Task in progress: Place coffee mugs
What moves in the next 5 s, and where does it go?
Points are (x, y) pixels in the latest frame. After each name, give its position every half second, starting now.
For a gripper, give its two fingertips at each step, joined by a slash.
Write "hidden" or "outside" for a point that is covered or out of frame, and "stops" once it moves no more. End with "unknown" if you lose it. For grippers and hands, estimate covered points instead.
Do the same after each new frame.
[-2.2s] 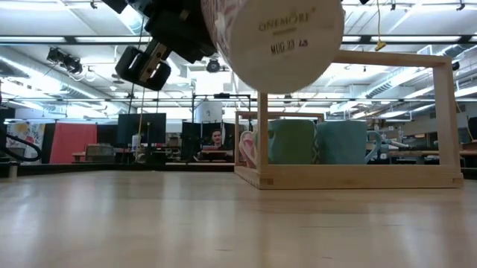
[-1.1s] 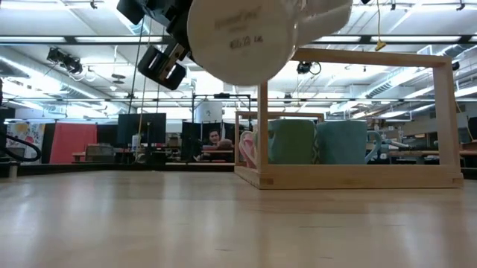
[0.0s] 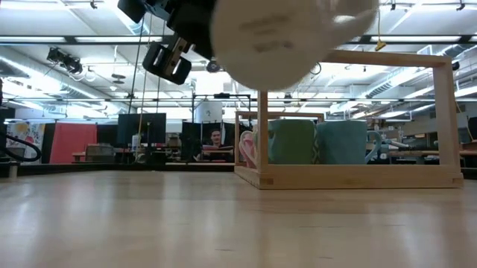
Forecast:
red leaf-patterned white mug: (277, 11) (306, 7) (336, 2) (360, 25) (375, 64) (377, 98) (374, 123) (375, 133) stops
robot's right gripper: outside outside outside outside (405, 40)/(400, 41) (404, 74)/(399, 75) (407, 101)/(402, 101) (403, 107)/(398, 108) (405, 107)/(395, 109) (405, 107)/(394, 109) (406, 106)/(387, 110)

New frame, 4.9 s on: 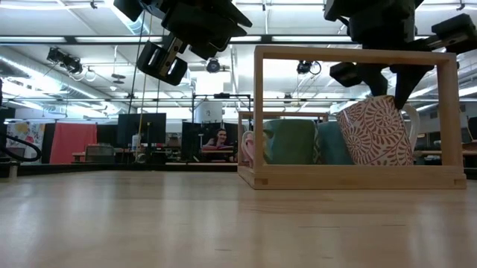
red leaf-patterned white mug: (376, 136) (382, 137) (392, 138) stops
robot's left gripper: (243, 32)/(245, 28) (243, 32)/(245, 28) (243, 32)/(245, 28) (241, 18)/(243, 14) outside outside outside outside outside outside outside
robot's right gripper: (406, 106)/(388, 110) (406, 104)/(386, 108) (405, 73)/(385, 77) (395, 30)/(377, 36) (405, 2)/(384, 12) outside/(392, 6) stops

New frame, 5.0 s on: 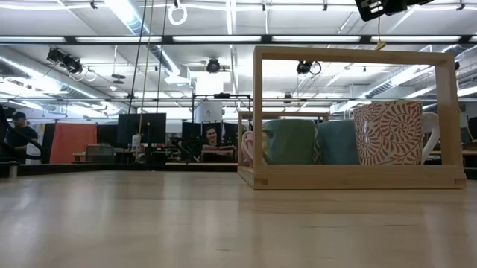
blue tile-patterned white mug: hidden hidden hidden (108, 51) (204, 52) (249, 60) (262, 74) (275, 92) (278, 108) (276, 127) (273, 135)
robot's left gripper: outside outside outside (111, 20)/(111, 20) (203, 25)/(203, 25) (246, 30)/(246, 30) (262, 45)/(262, 45) (275, 57)/(275, 57) (276, 76)/(276, 76) (274, 96)/(275, 95) (267, 107)/(268, 107)
robot's right gripper: outside/(392, 5) outside/(392, 5) outside/(391, 6) outside/(391, 6) outside/(391, 6) outside/(389, 4) outside/(387, 5) (390, 12)/(371, 19) (387, 17)/(369, 25) stops

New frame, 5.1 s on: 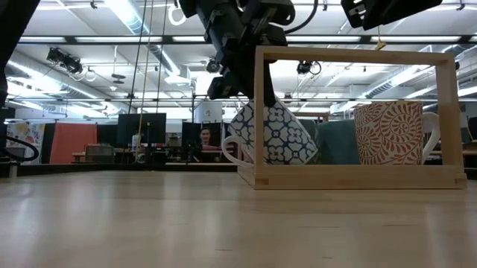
blue tile-patterned white mug: (272, 136) (277, 136) (298, 136) (319, 137) (327, 138) stops
robot's left gripper: (268, 108)/(268, 107) (277, 104)/(281, 99) (295, 95)/(303, 83) (305, 87)/(313, 76) (305, 87)/(313, 76) (328, 66)/(336, 55) (332, 19)/(337, 11) outside outside outside outside
robot's right gripper: (387, 18)/(369, 25) (387, 18)/(369, 25) (387, 17)/(369, 25) (387, 17)/(369, 25) (387, 17)/(369, 25) (379, 9)/(361, 16) outside outside outside outside outside

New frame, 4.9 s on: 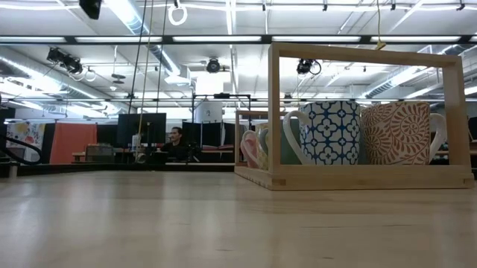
robot's left gripper: outside (123, 9)/(119, 3) (128, 30)/(126, 25) (136, 64)/(135, 60) (136, 81)/(134, 78) (134, 93)/(132, 91) (134, 94)/(132, 92) (134, 95)/(132, 92) (134, 95)/(132, 92) (136, 87)/(134, 84) (136, 85)/(134, 82)
robot's right gripper: outside outside outside outside/(388, 11) (401, 6)/(389, 18) (403, 16)/(391, 27) (392, 39)/(383, 48) (385, 52)/(377, 59) stops

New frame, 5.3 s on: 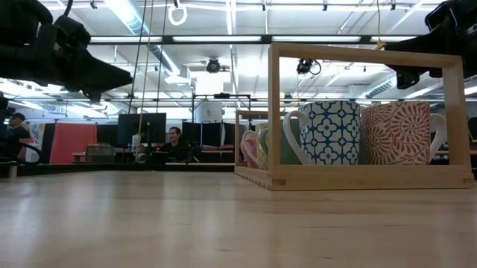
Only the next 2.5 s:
robot's left gripper: (134, 83)/(132, 79) (129, 58)/(126, 53) stops

